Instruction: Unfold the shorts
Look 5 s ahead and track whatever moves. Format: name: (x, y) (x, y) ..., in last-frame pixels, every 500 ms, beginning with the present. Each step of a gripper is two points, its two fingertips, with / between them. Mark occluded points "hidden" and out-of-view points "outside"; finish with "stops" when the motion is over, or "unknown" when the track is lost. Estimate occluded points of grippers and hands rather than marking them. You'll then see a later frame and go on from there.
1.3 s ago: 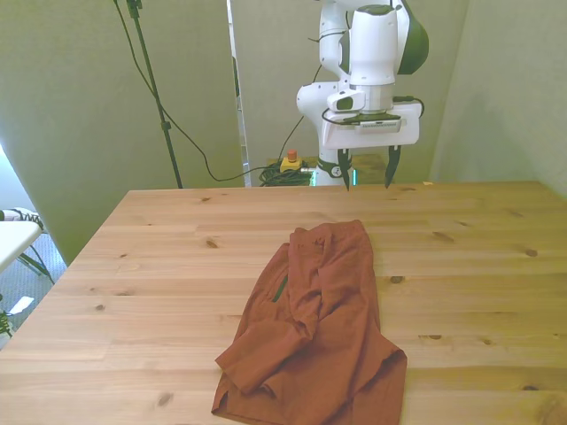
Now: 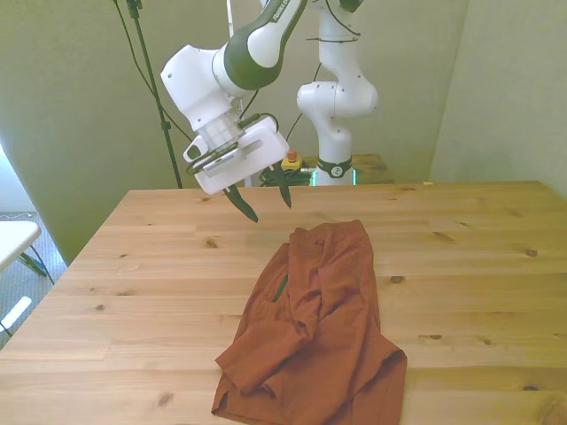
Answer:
rust-orange shorts: (317, 331) (317, 331) (317, 331) (317, 331) (317, 330) (318, 329) (319, 328) (322, 326) (332, 323) (338, 322) (339, 323)
gripper: (257, 217)/(287, 204) (272, 231)/(300, 214) (281, 238)/(308, 219) (288, 239)/(309, 223) (291, 236)/(300, 229) (292, 233)/(293, 232) (330, 214)/(330, 214) (394, 202)/(394, 202) (429, 198)/(429, 198) (437, 189)/(441, 183) (355, 236)/(379, 224)

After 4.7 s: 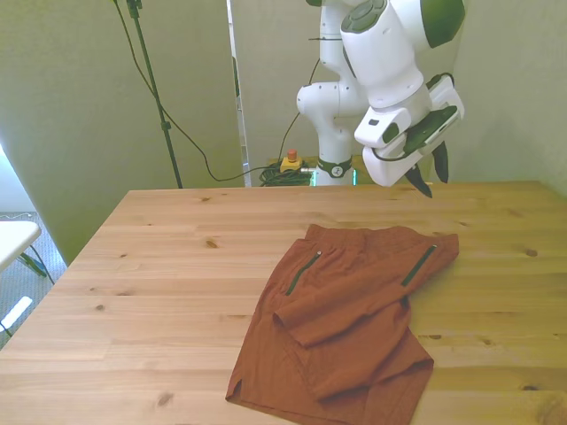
rust-orange shorts: (339, 323) (339, 323) (339, 323) (339, 323) (339, 323) (339, 323) (342, 323) (357, 325) (379, 329) stops
gripper: (430, 192)/(440, 183) (292, 256)/(331, 245) (254, 301)/(297, 309) (282, 325)/(325, 331) (286, 325)/(321, 330) (295, 325)/(310, 327) (356, 307)/(357, 307) (463, 330)/(463, 330) (539, 327)/(539, 327) (545, 308)/(564, 302) (491, 244)/(530, 234)

